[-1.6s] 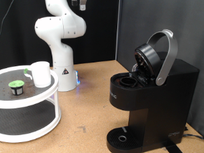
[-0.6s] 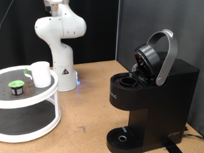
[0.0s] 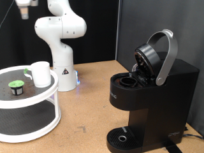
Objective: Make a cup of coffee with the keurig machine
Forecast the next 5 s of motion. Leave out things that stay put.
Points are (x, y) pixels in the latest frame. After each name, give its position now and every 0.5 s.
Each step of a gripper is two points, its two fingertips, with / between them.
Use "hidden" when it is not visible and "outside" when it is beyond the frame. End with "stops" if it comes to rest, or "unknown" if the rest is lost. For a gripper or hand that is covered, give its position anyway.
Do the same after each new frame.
robot gripper: (25, 18)/(25, 13) (17, 19)/(17, 14) (12, 20)/(9, 15) (23, 25)/(6, 20) (26, 21)/(5, 24) (25, 26)/(2, 29) (22, 47)/(0, 47) (22, 61)/(0, 61) (24, 69)/(2, 68) (26, 78)/(3, 75) (26, 86)/(4, 82)

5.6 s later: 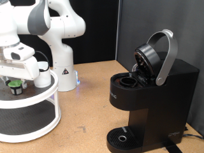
coffee pod with green lid: (16, 87) (14, 83) (15, 76) (18, 68) (26, 62) (40, 57) (55, 56) (71, 46) (84, 45) (102, 42) (112, 42)
robot gripper: (24, 87)/(8, 84) (22, 82)/(7, 79) (22, 74)/(8, 73) (23, 65)/(12, 65) (27, 59)/(22, 59) (40, 56)/(36, 55) (53, 55)/(51, 54) (70, 47)/(67, 45) (85, 46)/(81, 44) (104, 43)/(100, 40) (115, 43)/(110, 41)

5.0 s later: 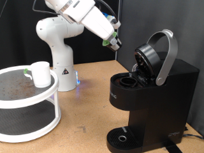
coffee pod with green lid: (112, 42) (120, 57) (125, 68) (126, 76) (127, 80) (128, 82) stops
robot gripper: (115, 43)/(110, 41) (125, 58)/(119, 56) (129, 71)/(123, 66) (131, 79)/(125, 73) (133, 83)/(125, 76) (135, 85)/(125, 75) (132, 75)/(122, 65) (128, 62)/(119, 55) (121, 34)/(112, 31) (127, 27)/(116, 24) (149, 19)/(135, 17)

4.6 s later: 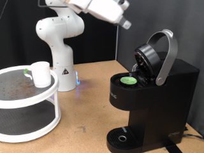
coffee machine lid with silver handle: (156, 58) (156, 58) (156, 58) (156, 58) (155, 58) (154, 58) (148, 60) (141, 68) (136, 74) (136, 76) (136, 76)
robot gripper: (129, 26)/(118, 24) (155, 18)/(140, 15) (174, 22)/(159, 19) (179, 26)/(171, 24) (178, 30)/(174, 29) (172, 34)/(169, 33) (158, 38)/(155, 36) (139, 54)/(137, 53) (125, 67)/(123, 66) (124, 68)/(122, 66) (123, 68)/(121, 66)

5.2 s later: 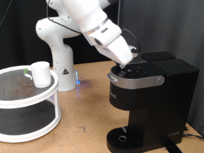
robot gripper: (122, 68)/(120, 66) (123, 67)/(121, 65) (125, 53)/(123, 51) (120, 44)/(117, 43) (105, 35)/(103, 34) (90, 30)/(88, 29) (74, 25)/(73, 24) (59, 21)/(58, 20) (47, 19)/(47, 18) (36, 17)/(36, 16) (28, 28)/(29, 26)

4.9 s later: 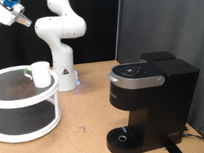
white mug: (40, 74) (40, 74) (40, 74) (40, 74) (40, 74) (40, 74) (40, 74) (40, 74) (40, 74) (39, 74) (39, 69)
robot gripper: (29, 25)/(30, 23) (23, 40)/(24, 39) (20, 54)/(22, 53) (19, 51)/(21, 49) (17, 48)/(19, 46) (14, 49)/(21, 45) (19, 64)/(25, 56) (24, 72)/(29, 63) (28, 75)/(32, 66) (29, 74)/(30, 69) (28, 69)/(29, 66)

